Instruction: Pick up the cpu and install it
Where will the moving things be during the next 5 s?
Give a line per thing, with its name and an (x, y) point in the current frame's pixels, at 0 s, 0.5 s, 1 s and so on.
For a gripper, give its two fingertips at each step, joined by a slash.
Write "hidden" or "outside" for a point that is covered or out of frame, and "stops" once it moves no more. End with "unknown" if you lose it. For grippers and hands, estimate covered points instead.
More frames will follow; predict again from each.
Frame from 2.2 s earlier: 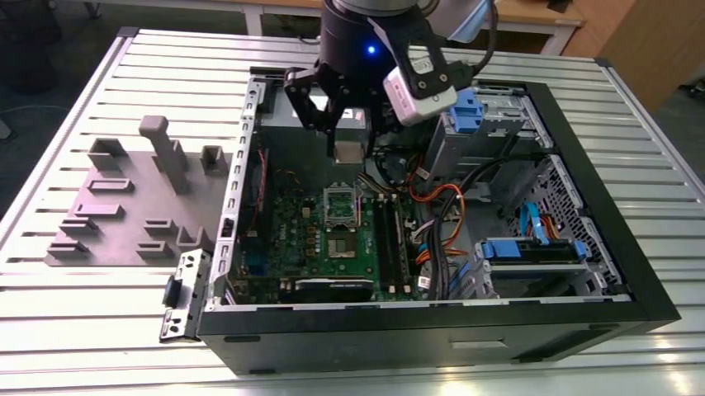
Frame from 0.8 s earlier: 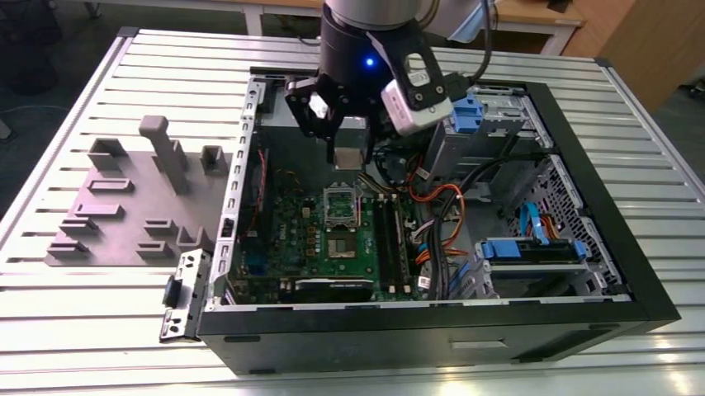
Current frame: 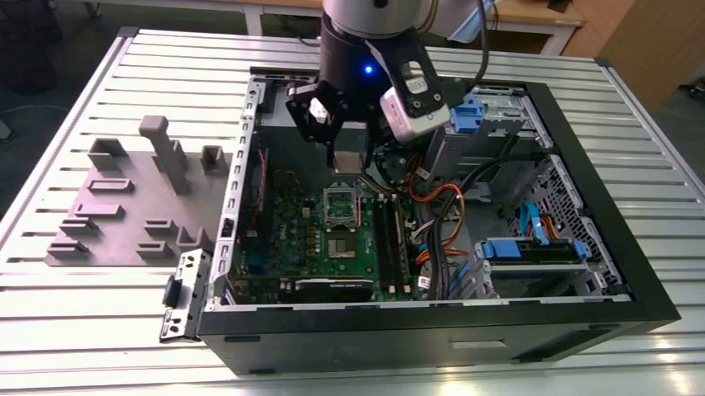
square silver CPU chip: (348, 163) (347, 165) (347, 166) (347, 167) (347, 168) (347, 169) (347, 169) (347, 172) (347, 175) stops
gripper: (367, 165)/(335, 165) (367, 167)/(335, 166) (367, 170)/(335, 169) (367, 170)/(335, 170) (367, 171)/(335, 171) (367, 172)/(335, 171) (367, 172)/(335, 171) (366, 174)/(335, 173) (366, 179)/(335, 178) stops

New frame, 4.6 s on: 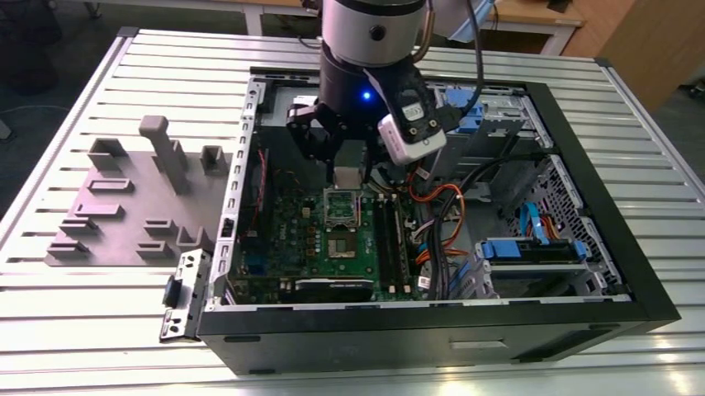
square silver CPU chip: (347, 177) (347, 178) (347, 180) (347, 183) (347, 188) (346, 191) (346, 195) (345, 198) (345, 203) (345, 208) (345, 214)
gripper: (367, 180)/(336, 180) (366, 181)/(336, 181) (366, 183)/(336, 183) (366, 186)/(336, 186) (366, 190)/(336, 190) (365, 193)/(336, 193) (364, 198)/(335, 198) (364, 202)/(335, 202) (364, 205)/(335, 206) (364, 211)/(336, 212) (363, 217)/(336, 217)

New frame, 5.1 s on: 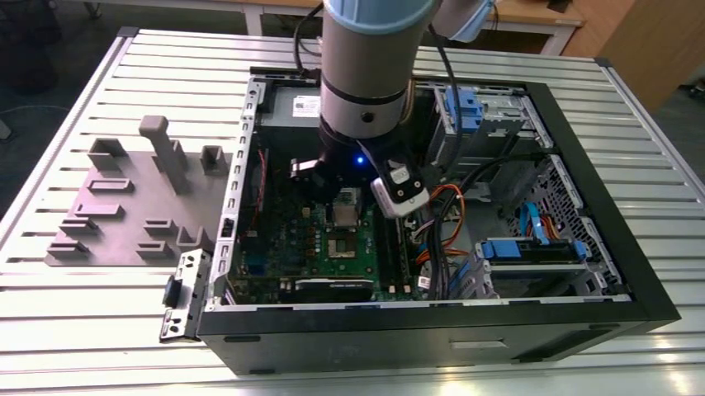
square silver CPU chip: (345, 216) (345, 217) (345, 218) (344, 218) (344, 219) (344, 223) (344, 227) (344, 231) (344, 234) (343, 238) (343, 241)
gripper: (363, 218)/(336, 219) (363, 219)/(336, 220) (363, 219)/(336, 220) (363, 219)/(336, 220) (363, 220)/(336, 221) (363, 224)/(336, 225) (362, 228)/(336, 229) (362, 234)/(335, 235) (362, 238)/(335, 238) (362, 242)/(335, 242) (361, 244)/(335, 244)

